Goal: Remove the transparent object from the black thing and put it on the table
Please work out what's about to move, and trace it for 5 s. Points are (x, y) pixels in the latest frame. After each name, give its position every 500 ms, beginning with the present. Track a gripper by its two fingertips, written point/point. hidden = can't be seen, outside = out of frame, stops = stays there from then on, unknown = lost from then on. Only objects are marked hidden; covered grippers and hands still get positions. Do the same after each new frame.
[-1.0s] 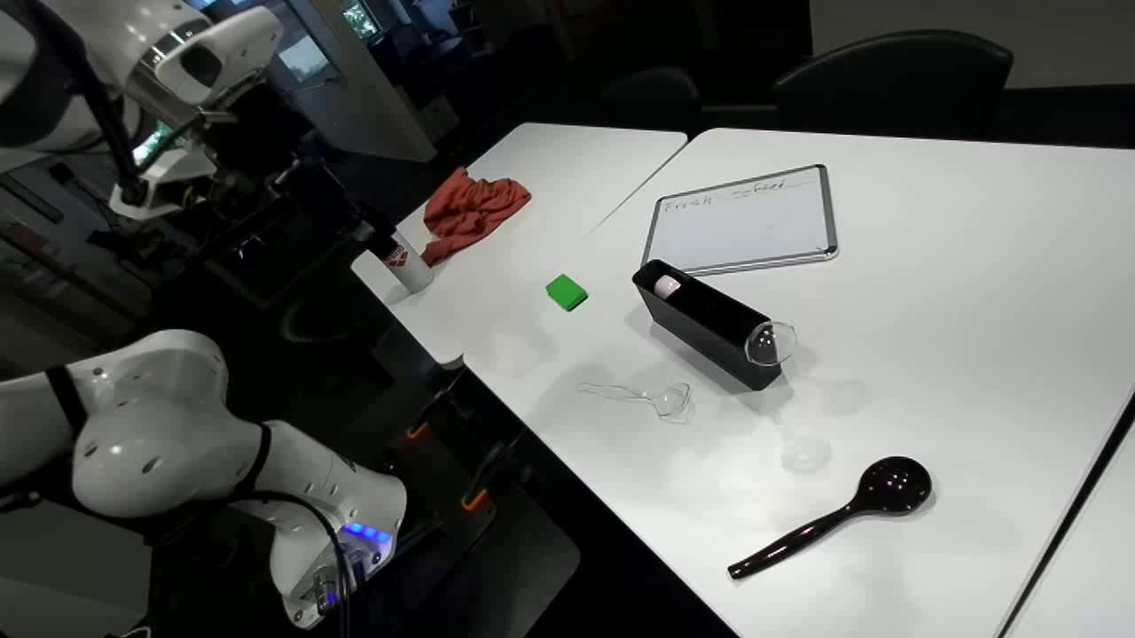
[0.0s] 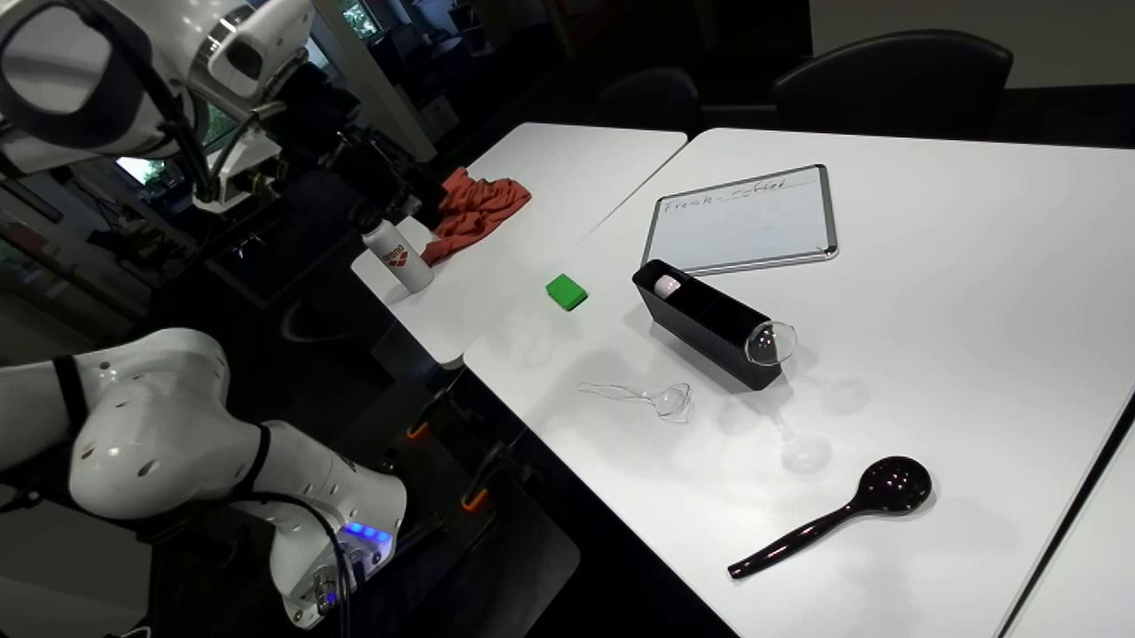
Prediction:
clear plastic serving spoon: (757, 339) (757, 339) (757, 339) (757, 339) (757, 339) (757, 339) (757, 339) (757, 339) (760, 327) (754, 291) (743, 239)
gripper: (446, 218)/(447, 197) (561, 212)/(566, 174) (655, 253)/(676, 200) (662, 260)/(686, 205) (679, 281)/(714, 224) (694, 318)/(736, 268) (714, 347)/(758, 300) (741, 352)/(769, 323) (757, 336)/(763, 330) (751, 297)/(757, 290) (727, 234)/(735, 224)

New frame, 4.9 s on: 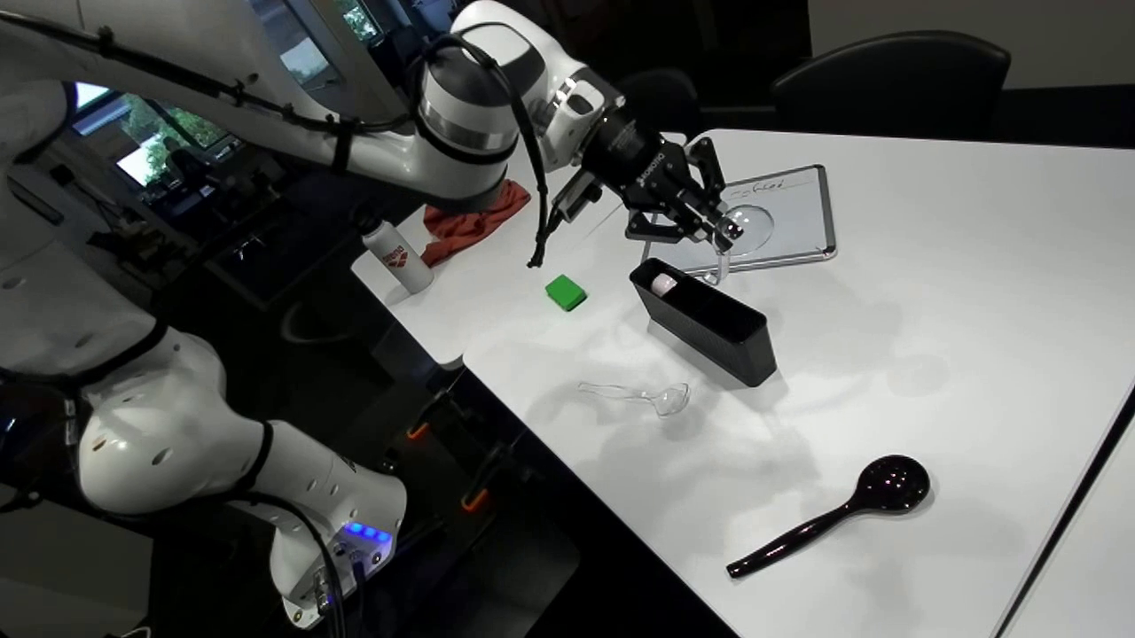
clear plastic serving spoon: (740, 239) (763, 238) (808, 275) (833, 303) (853, 329) (880, 352) (889, 363) (893, 372) stops
gripper: (730, 243)/(737, 234) (743, 225)/(752, 214) (815, 275)/(826, 265) (828, 292)/(839, 283) (852, 322)/(865, 317) (885, 346)/(897, 344) (892, 366)/(905, 364) (883, 378)/(918, 373) (897, 330)/(990, 302) (879, 270)/(986, 208) (816, 242)/(913, 166)

